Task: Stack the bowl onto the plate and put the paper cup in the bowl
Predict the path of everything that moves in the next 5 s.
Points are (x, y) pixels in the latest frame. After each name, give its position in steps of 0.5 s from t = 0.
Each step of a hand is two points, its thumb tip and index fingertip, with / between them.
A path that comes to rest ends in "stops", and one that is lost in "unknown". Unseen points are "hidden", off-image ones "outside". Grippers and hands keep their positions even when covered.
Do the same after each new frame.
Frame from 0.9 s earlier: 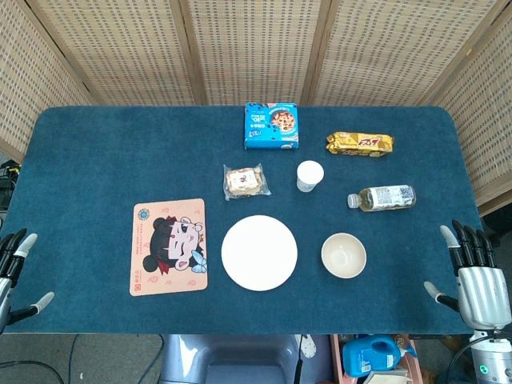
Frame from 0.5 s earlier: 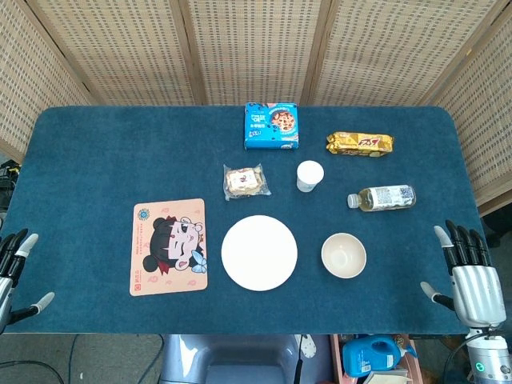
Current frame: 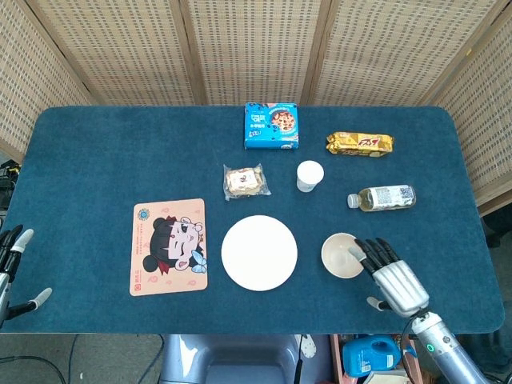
beige bowl: (344, 255) (344, 255) (320, 249) (289, 242) (255, 242) (244, 250) (252, 250) (260, 250) stops
left robot hand: (50, 290)/(31, 231) (48, 286)/(28, 227) (49, 286)/(29, 227) (48, 285)/(29, 226) (46, 284)/(26, 224) (45, 283)/(24, 223) (45, 283)/(24, 223) (46, 281)/(25, 222) (47, 277)/(27, 217) (47, 274)/(26, 215) (45, 273)/(24, 214)
right robot hand: (369, 299)/(350, 249) (349, 294)/(333, 261) (332, 275)/(323, 254) (306, 259)/(300, 245) (272, 257)/(265, 243) (259, 263)/(252, 248) (271, 263)/(257, 244) (288, 254)/(265, 219) (307, 215)/(292, 172) (315, 196)/(309, 167) (311, 192)/(311, 170)

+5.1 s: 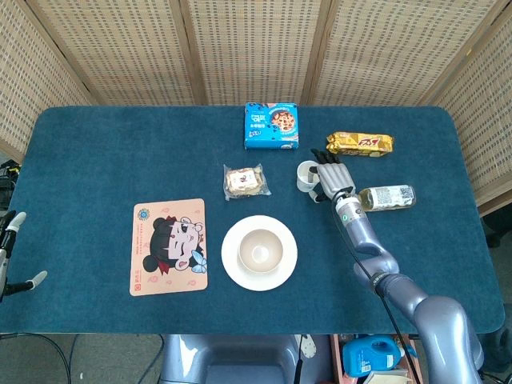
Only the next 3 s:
white paper cup: (309, 176) (305, 175) (297, 188) (285, 246) (269, 249) (263, 251) (259, 249)
left robot hand: (45, 273)/(24, 214) (47, 273)/(27, 214) (51, 277)/(34, 217) (55, 279)/(41, 220) stops
right robot hand: (310, 191)/(310, 170) (305, 189)/(305, 170) (300, 203)/(297, 183) (293, 261)/(281, 241) (276, 262)/(264, 244) (270, 263)/(259, 246) (270, 266)/(252, 243)

